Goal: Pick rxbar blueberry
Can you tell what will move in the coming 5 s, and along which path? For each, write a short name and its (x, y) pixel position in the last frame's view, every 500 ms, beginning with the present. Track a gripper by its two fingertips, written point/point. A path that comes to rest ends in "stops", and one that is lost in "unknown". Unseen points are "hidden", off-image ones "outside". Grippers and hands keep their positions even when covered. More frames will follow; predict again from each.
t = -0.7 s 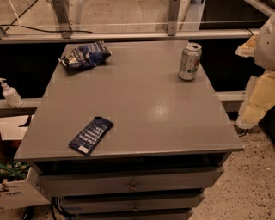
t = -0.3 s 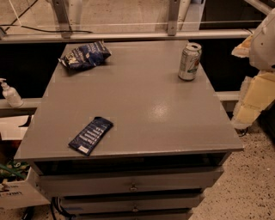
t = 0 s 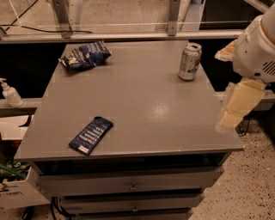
robot gripper: (216, 56)/(221, 130) (180, 65)/(184, 139) (162, 68)/(166, 143) (154, 69)/(157, 144) (139, 78)/(144, 151) (124, 90)/(130, 161) (111, 99)/(116, 168) (98, 108)/(102, 177) (88, 117)/(91, 180) (81, 125)/(83, 174) (80, 130)/(80, 164)

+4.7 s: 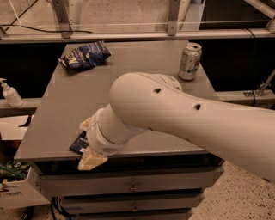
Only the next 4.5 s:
dark blue RXBAR snack bar: (89, 137) (88, 140) (87, 143) (84, 140) (81, 118) (81, 91) (83, 81) (88, 81) (98, 80) (107, 78)
robot gripper: (81, 126)/(82, 168) (79, 131)/(80, 162) (77, 136)/(77, 157) (74, 135)/(74, 148) (70, 112)/(70, 125) (70, 84)/(70, 95) (71, 75)/(72, 85) (77, 74)/(77, 85) (92, 73)/(89, 84) (102, 71)/(99, 81)

